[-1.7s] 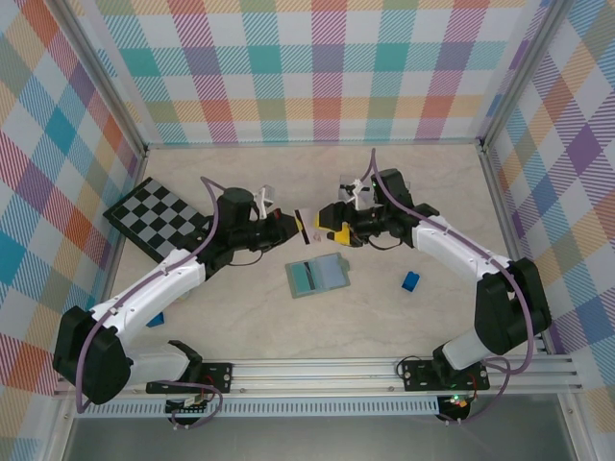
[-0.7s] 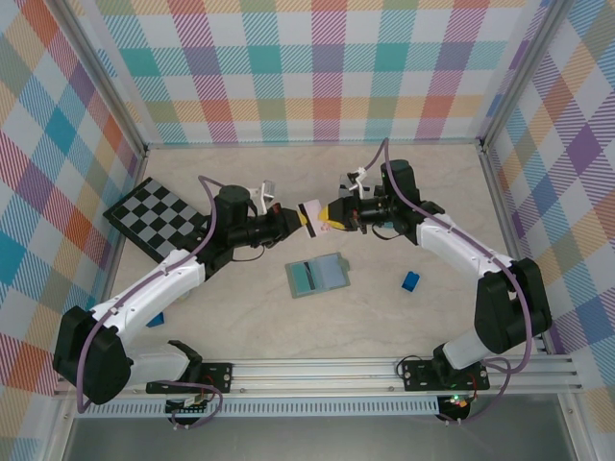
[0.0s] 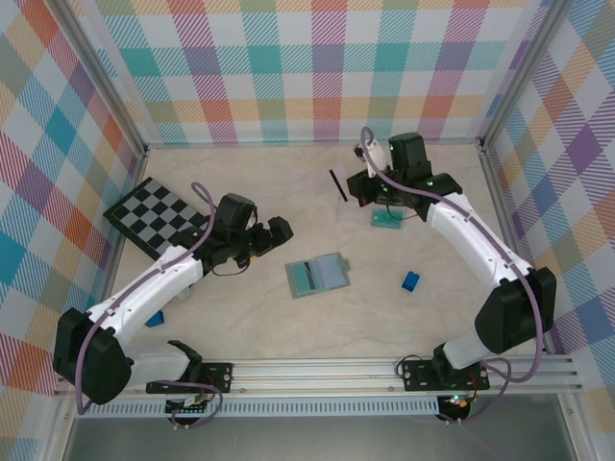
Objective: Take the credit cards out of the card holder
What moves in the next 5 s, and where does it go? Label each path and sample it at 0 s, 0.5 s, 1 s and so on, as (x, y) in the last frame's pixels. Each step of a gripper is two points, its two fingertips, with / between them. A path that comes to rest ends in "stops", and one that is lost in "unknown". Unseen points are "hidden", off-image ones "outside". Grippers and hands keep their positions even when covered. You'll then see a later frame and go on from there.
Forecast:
pale pink card with black stripe: (344, 182) (348, 185) (351, 188) stops
robot's left gripper: (259, 251)/(287, 234) (262, 260)/(290, 242) (267, 265)/(294, 247) (268, 267)/(294, 248) (269, 267)/(295, 249) (270, 267)/(296, 248) (270, 268)/(295, 250) (269, 273)/(295, 254) (283, 275)/(301, 261) (289, 277)/(296, 271) (290, 278)/(294, 275)
robot's right gripper: (346, 184)/(347, 184) (352, 177)/(352, 177) (358, 183)/(358, 183) (357, 187)/(357, 187) (358, 186)/(358, 186) (357, 189)/(357, 186) (353, 182)/(354, 177) (358, 177)/(361, 174) (337, 236)/(346, 236) (313, 265)/(319, 266) (310, 265)/(314, 267)

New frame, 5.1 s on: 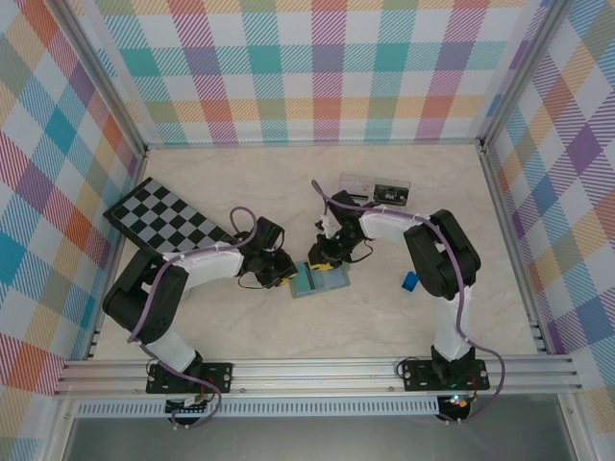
teal card with black stripe: (304, 278) (304, 278) (304, 278) (304, 278) (304, 277) (306, 276) (311, 273) (317, 262) (320, 243) (322, 236) (323, 232)
robot's left gripper: (291, 277)/(294, 275) (292, 278)/(296, 275) (293, 278)/(296, 276) (290, 272)/(293, 270) (301, 274)/(303, 272) (297, 277)/(299, 276) (296, 278)/(299, 276) (284, 273)/(294, 267) (296, 255)/(312, 239) (315, 235)/(318, 229) (317, 229)/(317, 229)
robot's right gripper: (310, 267)/(314, 268) (309, 269)/(314, 270) (310, 270)/(312, 270) (312, 271)/(312, 271) (312, 270)/(312, 270) (314, 269)/(314, 269) (319, 265)/(319, 265) (324, 249)/(324, 249) (329, 234)/(330, 235) (330, 226)/(330, 226) (329, 227)/(332, 232)

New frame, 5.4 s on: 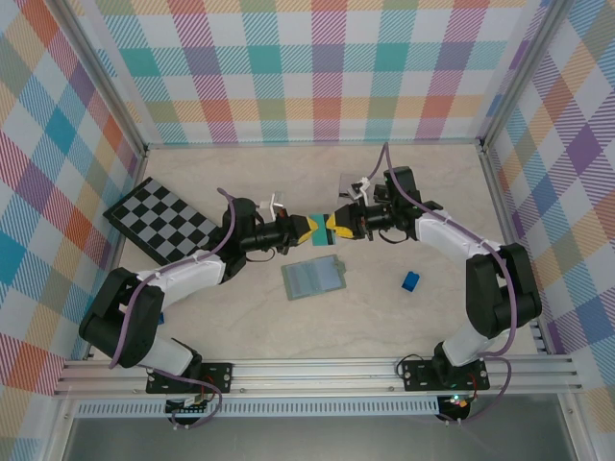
teal card with black stripe: (322, 230) (324, 224) (352, 212) (380, 200) (385, 209) (387, 214) (387, 217) (387, 218) (386, 218) hidden hidden
robot's left gripper: (317, 227)/(317, 227) (296, 245)/(307, 232) (253, 262)/(282, 246) (243, 264)/(273, 248) (248, 265)/(276, 248) (251, 265)/(279, 249) (251, 267)/(279, 250) (251, 266)/(279, 250) (251, 268)/(279, 252) (258, 277)/(284, 260) (278, 280)/(296, 266)
robot's right gripper: (326, 226)/(328, 229) (330, 220)/(330, 220) (365, 195)/(365, 195) (381, 198)/(381, 198) (386, 203)/(386, 203) (387, 207)/(387, 207) (388, 210)/(388, 210) (387, 214)/(387, 211) (385, 203)/(387, 197) (348, 208)/(353, 201) (334, 252)/(344, 250)

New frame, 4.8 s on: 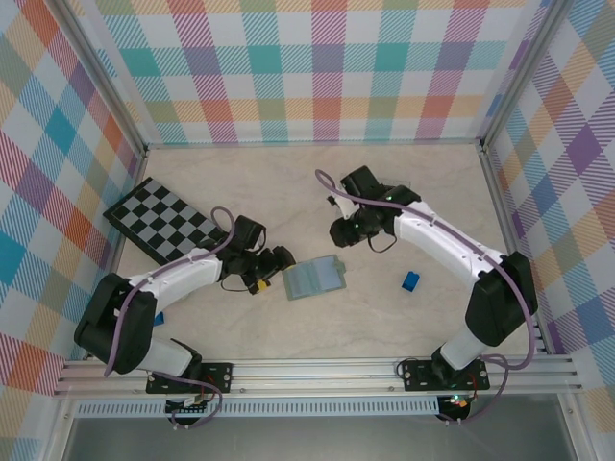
robot's left gripper: (270, 283)/(292, 267) (285, 278)/(298, 268) (287, 280)/(300, 271) (289, 281)/(301, 272) (290, 281)/(301, 272) (290, 278)/(299, 272) (295, 275)/(300, 271) (297, 271)/(297, 271) (290, 268)/(291, 267) (296, 270)/(303, 267) (286, 272)/(297, 267)
robot's right gripper: (336, 237)/(345, 232) (327, 265)/(337, 265) (324, 273)/(334, 273) (325, 276)/(333, 277) (324, 278)/(332, 278) (324, 278)/(332, 278) (324, 278)/(332, 278) (323, 278)/(332, 278) (321, 260)/(336, 261) (326, 257)/(343, 258) (323, 261)/(340, 263)

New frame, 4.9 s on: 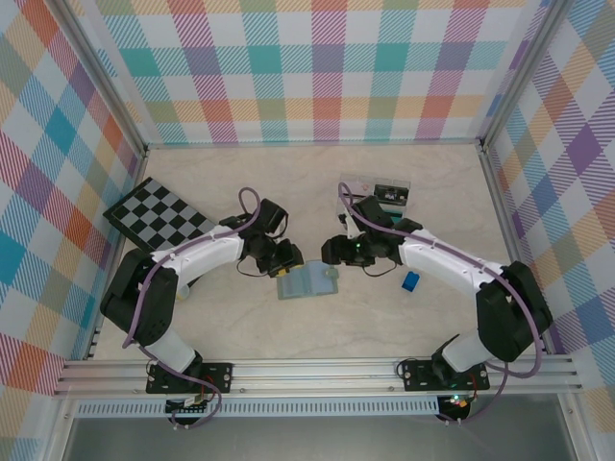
robot's left gripper: (289, 271)/(300, 266) (283, 278)/(295, 273) (283, 280)/(294, 275) (281, 282)/(293, 276) (281, 283)/(294, 278) (288, 282)/(301, 277) (293, 275)/(304, 270) (298, 274)/(306, 270) (306, 272)/(313, 269) (285, 278)/(292, 276) (287, 272)/(292, 270)
robot's right gripper: (324, 258)/(341, 259) (326, 278)/(341, 280) (327, 288)/(336, 290) (326, 288)/(335, 289) (326, 288)/(335, 290) (326, 288)/(335, 290) (326, 288)/(336, 290) (328, 286)/(338, 287) (329, 278)/(340, 280) (324, 276)/(334, 277) (313, 275)/(318, 276)

